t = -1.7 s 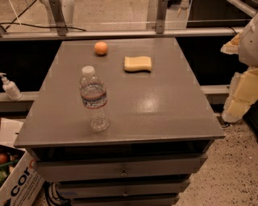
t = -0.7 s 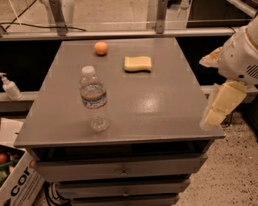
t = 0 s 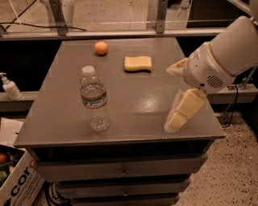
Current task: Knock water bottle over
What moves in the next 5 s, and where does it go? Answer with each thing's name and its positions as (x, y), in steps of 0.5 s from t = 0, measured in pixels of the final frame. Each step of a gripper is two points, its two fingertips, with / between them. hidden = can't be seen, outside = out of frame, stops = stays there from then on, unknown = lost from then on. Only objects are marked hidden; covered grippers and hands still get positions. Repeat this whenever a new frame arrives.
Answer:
clear plastic water bottle: (94, 99) (94, 99) (94, 99) (94, 99) (94, 99) (94, 99) (94, 99) (94, 100) (95, 100) (99, 95) (108, 83)
robot gripper: (168, 130)/(167, 70) (153, 129)/(151, 73) (142, 129)/(140, 75) (134, 130)/(133, 76) (126, 131)/(126, 77) (109, 130)/(113, 76) (96, 129)/(102, 80) (86, 124)/(93, 87) (86, 115)/(93, 92) (91, 107)/(98, 89) (103, 96)/(107, 77)

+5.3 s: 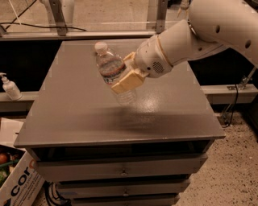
clear plastic water bottle: (115, 75) (120, 74) (124, 78) (128, 87) (130, 96) (130, 104) (127, 109) (127, 110) stops
robot gripper: (112, 89)/(113, 70) (120, 88)/(120, 69) (126, 91)/(125, 72) (131, 99)/(129, 80) (134, 108)/(132, 88) (134, 116)/(133, 95) (131, 121)/(130, 100) (130, 125)/(130, 97) (130, 134)/(131, 89) (134, 131)/(135, 84) (142, 125)/(144, 79)

